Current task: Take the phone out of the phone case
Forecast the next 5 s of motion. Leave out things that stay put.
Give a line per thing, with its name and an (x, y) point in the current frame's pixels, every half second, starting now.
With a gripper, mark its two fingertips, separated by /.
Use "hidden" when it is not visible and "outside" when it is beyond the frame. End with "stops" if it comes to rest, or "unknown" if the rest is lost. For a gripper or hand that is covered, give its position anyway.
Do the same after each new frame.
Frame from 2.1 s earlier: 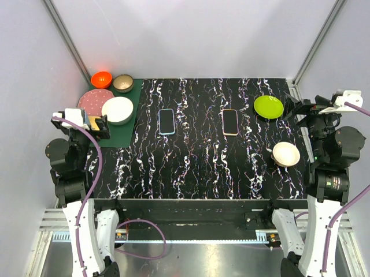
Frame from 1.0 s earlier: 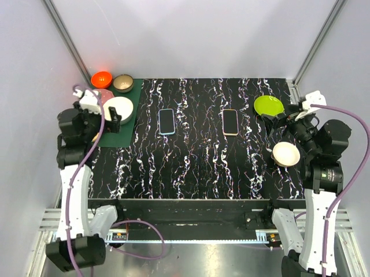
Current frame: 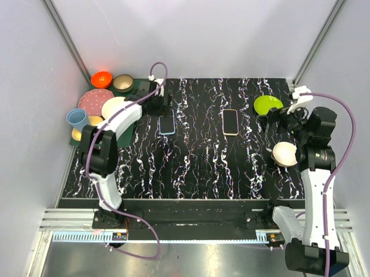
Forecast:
phone in light blue case: (166, 122) (166, 122) (166, 122) (166, 122) (166, 122) (169, 123) (171, 124) (182, 131) (191, 136) stops
robot's left gripper: (154, 113)/(171, 115) (157, 124)/(174, 125) (158, 125)/(175, 126) (160, 125)/(176, 127) (159, 126)/(176, 128) (160, 125)/(174, 128) (162, 125)/(175, 130) (175, 131)/(186, 140) (185, 135)/(192, 146) (183, 133)/(192, 147) (180, 132)/(189, 146)

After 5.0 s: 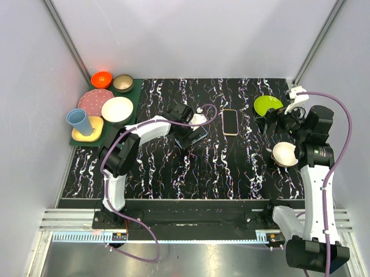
robot's left gripper: (179, 132)/(188, 146) (174, 128)/(184, 142) (170, 120)/(181, 134) (143, 103)/(160, 114) (124, 126)/(142, 135) (127, 129)/(144, 140) (127, 131)/(144, 142) stops
robot's right gripper: (255, 119)/(274, 112) (254, 119)/(274, 113) (254, 119)/(274, 113) (248, 125)/(265, 117) (222, 137)/(232, 120) (206, 134)/(210, 117) (198, 139)/(198, 123) (196, 142)/(195, 127) (195, 141)/(194, 125) (192, 139)/(191, 124) (192, 141)/(190, 126)

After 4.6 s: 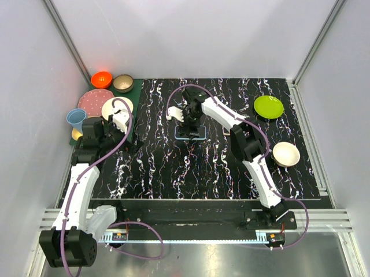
phone in light blue case: (190, 133) (190, 133) (190, 133) (190, 133) (190, 133) (193, 141) (195, 150) (197, 149) (197, 145) (196, 140) (197, 136)
robot's left gripper: (129, 132)/(144, 143) (128, 132)/(144, 143) (128, 132)/(144, 143) (128, 132)/(143, 143) (126, 132)/(142, 142) (125, 132)/(141, 142) (124, 133)/(140, 142) (122, 132)/(138, 141) (122, 132)/(138, 141) (123, 132)/(139, 142) (134, 119)/(147, 128)
robot's right gripper: (191, 138)/(190, 123) (192, 141)/(191, 126) (192, 141)/(191, 126) (192, 140)/(191, 127) (192, 140)/(191, 127) (193, 146)/(193, 133) (196, 157)/(197, 143) (199, 160)/(201, 146) (196, 152)/(199, 136) (196, 147)/(199, 130) (197, 147)/(201, 130)

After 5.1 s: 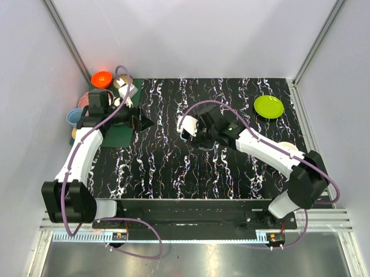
phone in light blue case: (198, 136) (198, 132) (192, 133) (190, 133) (188, 133) (186, 132) stops
robot's left gripper: (143, 115)/(155, 124) (164, 115)/(172, 122) (165, 115)/(173, 123) (169, 118)/(177, 126) (175, 123)/(181, 131) (177, 126)/(183, 133) (179, 129)/(183, 134) (180, 131)/(183, 135) stops
robot's right gripper: (198, 144)/(202, 128) (198, 140)/(203, 122) (192, 140)/(197, 122) (191, 137)/(196, 120) (189, 139)/(194, 122) (188, 141)/(193, 124) (186, 138)/(192, 121) (185, 140)/(190, 123) stops

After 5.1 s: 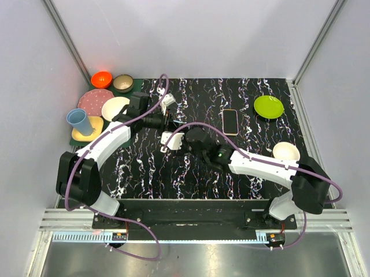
phone in light blue case: (185, 132) (185, 131) (184, 130) (182, 125) (180, 120) (179, 116) (177, 113) (180, 121) (180, 122) (182, 125) (183, 126)
robot's left gripper: (182, 133)/(183, 134) (183, 133)/(183, 134) (180, 132)/(180, 133) (173, 125)/(174, 126) (179, 118)/(180, 119) (178, 118)/(178, 118) (174, 114)/(175, 115) (178, 121)/(179, 122) (177, 123)/(178, 124) (179, 127)/(180, 128) (180, 127)/(181, 128)
robot's right gripper: (184, 140)/(188, 124) (184, 139)/(189, 122) (183, 143)/(189, 122) (195, 131)/(205, 109) (202, 120)/(215, 103) (204, 112)/(212, 102) (200, 110)/(205, 103) (200, 112)/(205, 105) (200, 113)/(203, 107) (200, 115)/(201, 111) (200, 115)/(200, 112)

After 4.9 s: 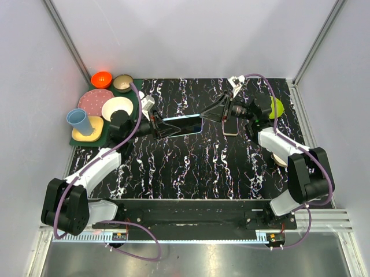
phone in light blue case: (183, 126) (183, 126) (183, 126) (182, 127) (182, 129) (181, 129) (181, 130) (180, 130) (179, 131) (181, 135) (182, 136)
robot's left gripper: (180, 127)/(181, 128) (180, 127)/(181, 128) (180, 127)/(181, 128) (180, 129)/(180, 130) (179, 130)/(180, 131) (179, 131)/(179, 132) (179, 131)/(179, 133) (179, 133)/(179, 134) (178, 133)/(178, 134) (179, 135)/(179, 137) (180, 136)/(180, 138)
robot's right gripper: (200, 115)/(200, 112) (200, 115)/(200, 114) (200, 116)/(200, 115) (200, 116)/(200, 116) (200, 117)/(200, 117) (199, 117)/(199, 117) (199, 116)/(199, 117) (198, 117)/(197, 118) (195, 118)/(195, 118) (200, 118)/(199, 115) (208, 124)/(209, 114)

